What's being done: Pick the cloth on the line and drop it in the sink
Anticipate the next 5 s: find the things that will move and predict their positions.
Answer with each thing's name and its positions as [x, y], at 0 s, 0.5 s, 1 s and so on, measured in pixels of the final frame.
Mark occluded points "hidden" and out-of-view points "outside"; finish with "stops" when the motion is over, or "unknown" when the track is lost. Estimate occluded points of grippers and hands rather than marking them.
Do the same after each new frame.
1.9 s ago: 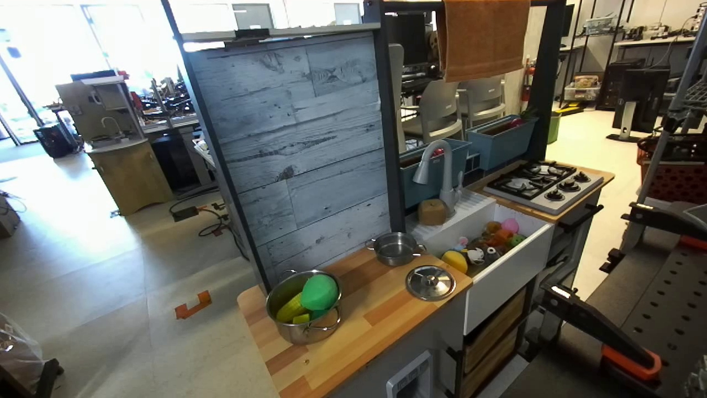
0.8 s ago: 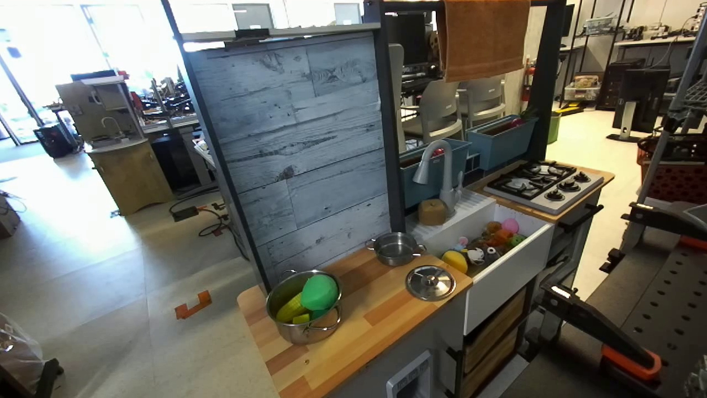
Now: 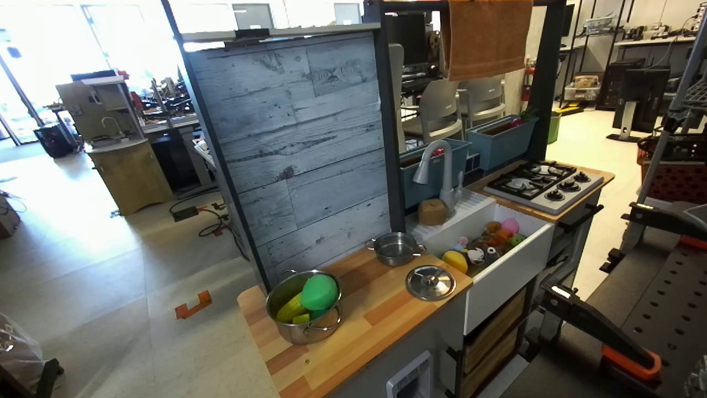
orange cloth: [486, 35] [487, 33] [487, 31] [487, 30] [487, 28] [484, 19] [482, 11] [477, 26] [472, 42] [467, 57] [458, 70]

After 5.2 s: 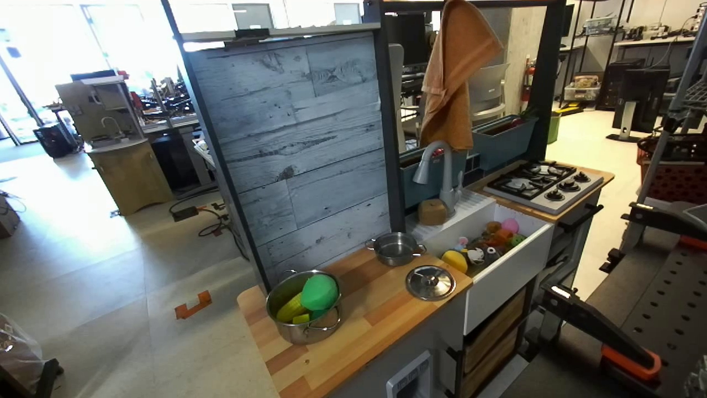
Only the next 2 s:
orange cloth: [455, 75] [460, 129] [470, 223] [472, 235] [472, 235]

